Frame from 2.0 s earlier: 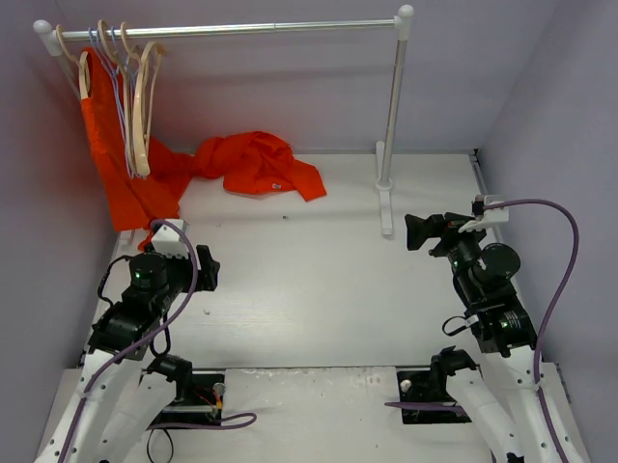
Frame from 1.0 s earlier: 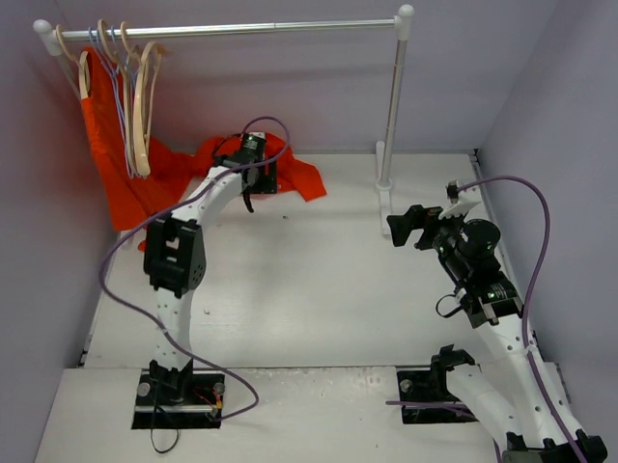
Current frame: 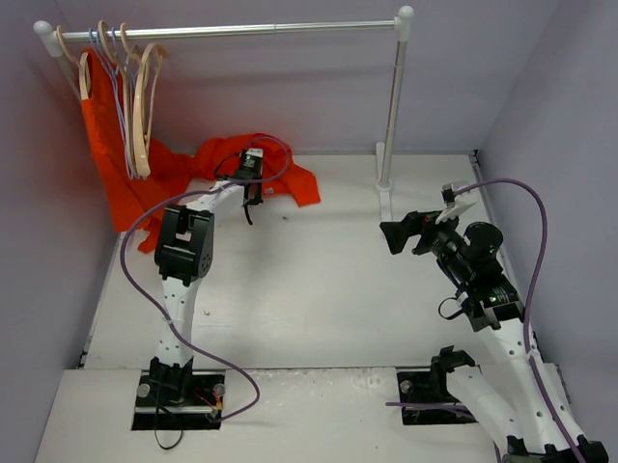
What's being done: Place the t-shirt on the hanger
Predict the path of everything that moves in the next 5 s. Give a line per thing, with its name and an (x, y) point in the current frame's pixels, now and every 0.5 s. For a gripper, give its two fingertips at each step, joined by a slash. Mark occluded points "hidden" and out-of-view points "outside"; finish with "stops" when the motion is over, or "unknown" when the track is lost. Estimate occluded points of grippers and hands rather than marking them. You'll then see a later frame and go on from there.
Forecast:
orange t-shirt: (255, 168) (274, 215) (293, 263) (296, 266) (300, 261) (302, 261) (300, 265) (300, 263) (295, 212) (307, 192) (300, 249)
robot's left gripper: (253, 200)/(255, 200) (288, 253)/(292, 254) (255, 284)/(274, 287) (260, 300)/(275, 302) (263, 285)/(266, 285) (265, 291)/(282, 298) (257, 303)/(276, 306) (264, 309)/(269, 310) (264, 244)/(267, 245) (243, 153)/(246, 155) (263, 259)/(265, 260)
robot's right gripper: (381, 223)/(415, 213) (348, 232)/(379, 223) (338, 260)/(359, 254) (339, 282)/(361, 279) (356, 258)/(358, 258) (353, 255)/(385, 249) (331, 291)/(358, 281) (327, 299)/(342, 294) (328, 252)/(331, 251) (364, 129)/(367, 128) (347, 265)/(349, 264)

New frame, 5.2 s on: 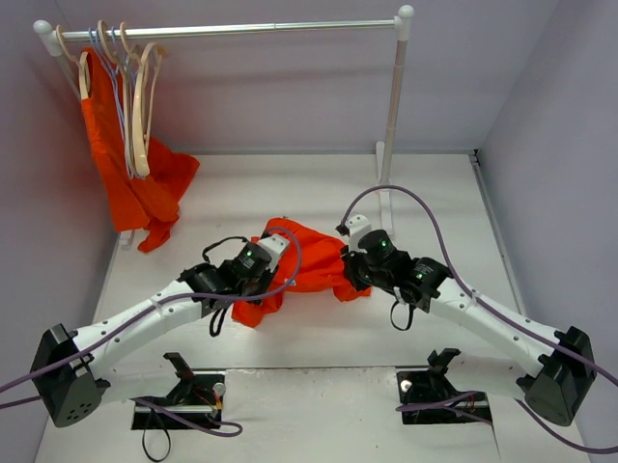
orange t-shirt: (298, 267) (298, 274) (300, 280) stops
beige plastic hanger: (143, 102) (143, 102) (143, 102) (143, 102) (143, 102) (145, 101) (147, 101) (149, 100) (145, 92) (161, 93) (203, 145)
robot's left gripper: (255, 283)/(263, 288) (234, 249)/(258, 257) (178, 171)/(210, 174) (146, 131)/(175, 130) (131, 104)/(163, 103) (138, 111)/(166, 110) (149, 109)/(160, 109) (151, 113)/(165, 113) (151, 111)/(158, 110) (163, 104)/(170, 104) (192, 150)/(198, 150)
robot's right gripper: (344, 274)/(346, 272) (336, 284)/(352, 276) (333, 281)/(350, 271) (326, 282)/(344, 271) (323, 286)/(341, 275) (324, 289)/(341, 277) (324, 289)/(342, 277) (324, 289)/(342, 277) (324, 289)/(341, 277) (324, 289)/(342, 277) (329, 280)/(347, 271)

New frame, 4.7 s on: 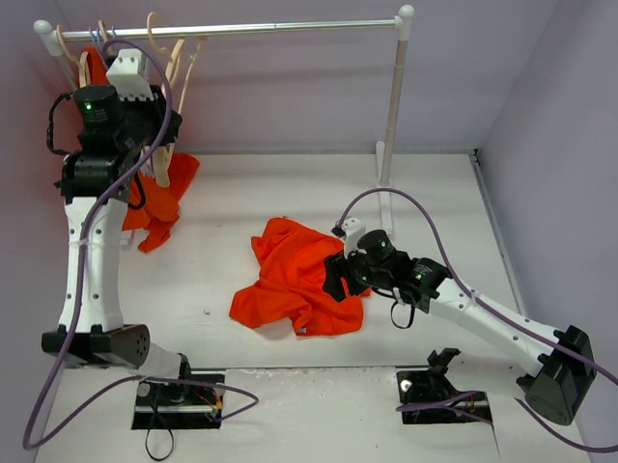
orange t-shirt: (300, 280) (300, 280) (297, 277) (293, 251) (293, 233) stops
beige plastic hanger: (172, 96) (221, 175) (243, 236) (246, 258) (253, 259) (258, 262) (263, 264) (266, 266) (263, 264) (263, 264) (272, 272)
robot's left gripper: (173, 117)/(180, 117) (208, 194)/(214, 194) (231, 268)/(235, 270) (228, 276)/(233, 278) (238, 280)/(242, 282) (241, 282)/(245, 284) (244, 286)/(248, 288) (248, 288)/(252, 290) (246, 285)/(250, 287) (245, 285)/(249, 288) (253, 291)/(257, 294)
robot's right gripper: (324, 288)/(342, 276) (333, 278)/(350, 272) (334, 300)/(345, 298) (319, 245)/(322, 245) (327, 231)/(339, 228) (335, 260)/(347, 257) (343, 258)/(345, 258) (343, 237)/(347, 236) (349, 253)/(357, 251) (351, 250)/(355, 249) (351, 241)/(353, 240)

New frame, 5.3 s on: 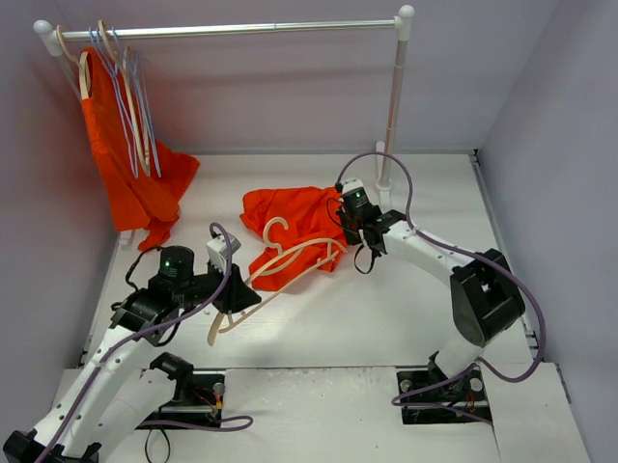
orange t-shirt: (295, 231) (295, 231) (295, 231) (300, 232) (314, 233) (324, 232) (322, 233) (323, 230) (325, 227) (327, 225) (324, 222)
beige plastic hanger: (276, 276) (273, 267) (279, 262) (294, 256) (307, 236) (310, 219) (312, 227) (321, 223) (324, 218) (325, 215) (313, 209)
robot's left gripper: (256, 294)/(260, 296) (256, 285)/(260, 288) (262, 282)/(266, 285) (274, 280)/(278, 283) (296, 270)/(300, 274) (289, 251)/(294, 254) (289, 247)/(294, 250) (307, 255)/(312, 258) (308, 245)/(313, 248) (315, 247)/(320, 250) (302, 240)/(306, 242)
robot's right gripper: (351, 235)/(353, 234) (351, 233)/(353, 233) (350, 234)/(352, 233) (349, 225)/(351, 224) (335, 188)/(337, 186) (331, 184)/(333, 183) (335, 190)/(337, 189) (317, 182)/(320, 180) (314, 189)/(316, 188) (312, 192)/(323, 185) (329, 192)/(353, 178)

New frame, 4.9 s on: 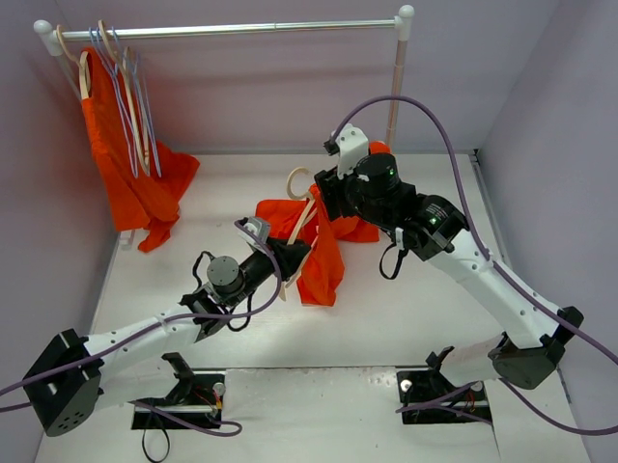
orange t-shirt: (325, 222) (321, 221) (321, 228) (322, 233) (324, 236) (327, 238) (327, 240) stops
beige plastic hanger: (318, 210) (302, 206) (311, 222) (320, 223) (326, 223) (330, 222) (322, 213) (325, 220) (331, 210) (331, 203) (328, 204)
robot's left gripper: (305, 241)/(309, 244) (292, 238)/(296, 240) (296, 249)/(299, 252) (301, 251)/(304, 255) (299, 249)/(303, 254) (284, 223)/(301, 238) (249, 203)/(274, 212) (236, 197)/(263, 202) (249, 217)/(272, 215) (299, 263)/(323, 260) (305, 251)/(329, 245)
robot's right gripper: (322, 195)/(344, 181) (351, 196)/(376, 173) (337, 197)/(346, 165) (337, 215)/(337, 184) (341, 214)/(340, 206) (343, 219)/(342, 210) (343, 211)/(344, 205) (350, 214)/(350, 209) (361, 208)/(363, 203) (360, 199)/(363, 194) (359, 206)/(362, 201)

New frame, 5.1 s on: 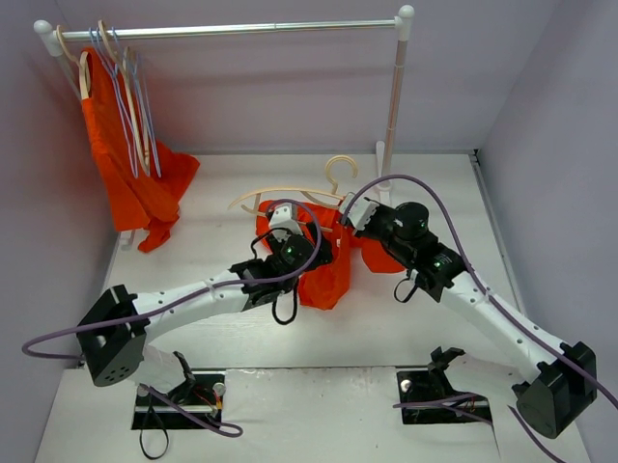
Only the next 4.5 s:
orange t-shirt: (329, 244) (330, 244) (326, 245) (310, 239) (300, 232) (296, 230) (287, 224) (288, 229) (291, 236) (290, 239)
beige plastic hanger: (328, 205) (331, 205) (332, 205) (330, 205) (328, 206) (328, 207) (323, 212) stops
robot's left gripper: (306, 250)/(330, 244) (311, 258)/(329, 253) (276, 240)/(279, 239) (249, 221)/(251, 220) (230, 202)/(233, 201) (218, 202)/(220, 201) (214, 174)/(217, 173) (248, 171)/(251, 171) (240, 164)/(256, 165) (220, 169)/(242, 178)
robot's right gripper: (359, 205)/(362, 201) (363, 203)/(366, 199) (365, 205)/(368, 200) (365, 202)/(368, 198) (365, 205)/(368, 200) (365, 206)/(368, 202) (359, 208)/(362, 203) (352, 206)/(355, 201) (347, 206)/(349, 201) (354, 205)/(357, 200)

